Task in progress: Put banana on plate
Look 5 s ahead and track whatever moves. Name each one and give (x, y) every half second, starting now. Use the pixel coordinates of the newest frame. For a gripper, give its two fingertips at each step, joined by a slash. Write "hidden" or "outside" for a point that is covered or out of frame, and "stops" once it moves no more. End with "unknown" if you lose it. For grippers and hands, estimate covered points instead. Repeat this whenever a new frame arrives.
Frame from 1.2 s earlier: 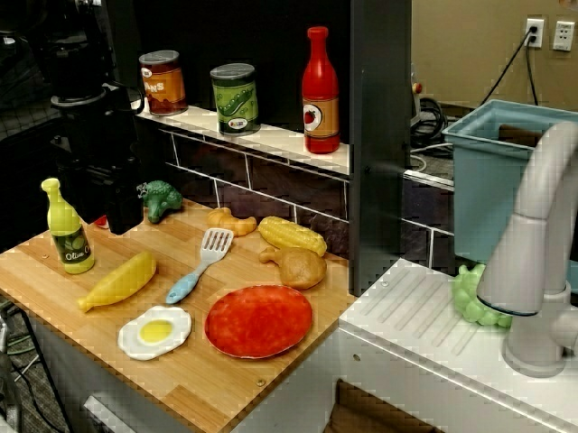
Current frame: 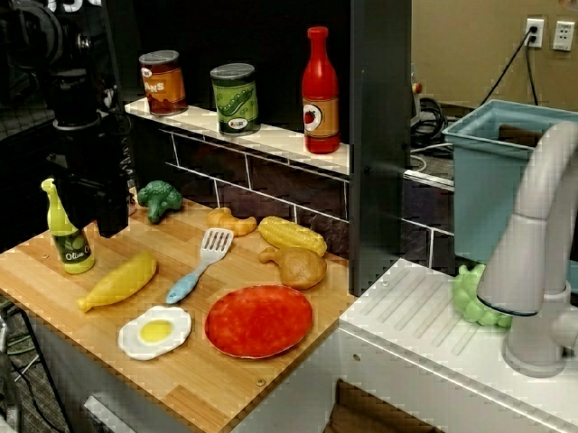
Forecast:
yellow toy banana: (121, 282) (121, 282) (121, 282) (121, 282) (121, 282) (121, 282) (107, 285) (104, 281) (123, 243) (147, 220) (163, 285)
robot gripper: (78, 226)/(109, 235) (80, 232)/(112, 240) (83, 245)/(114, 251) (91, 260)/(121, 267) (96, 269)/(127, 277) (95, 279)/(125, 288) (84, 294)/(119, 309) (80, 291)/(114, 305) (96, 254)/(130, 268) (115, 230)/(151, 246) (131, 295)/(164, 318)

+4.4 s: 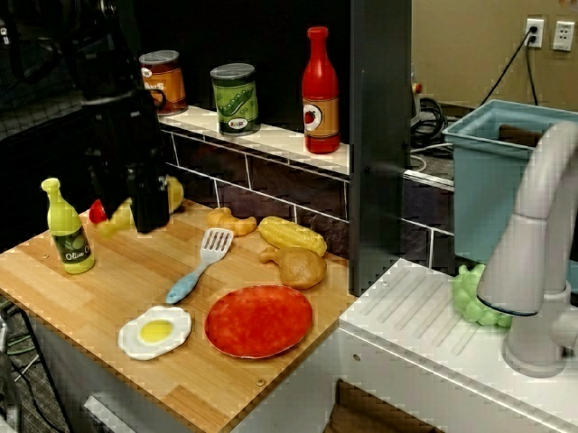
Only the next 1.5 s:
yellow toy banana: (144, 207) (159, 272) (183, 304) (219, 286)
robot gripper: (112, 217)/(148, 232) (128, 282)/(162, 304) (152, 314)/(185, 339) (189, 296)/(224, 317)

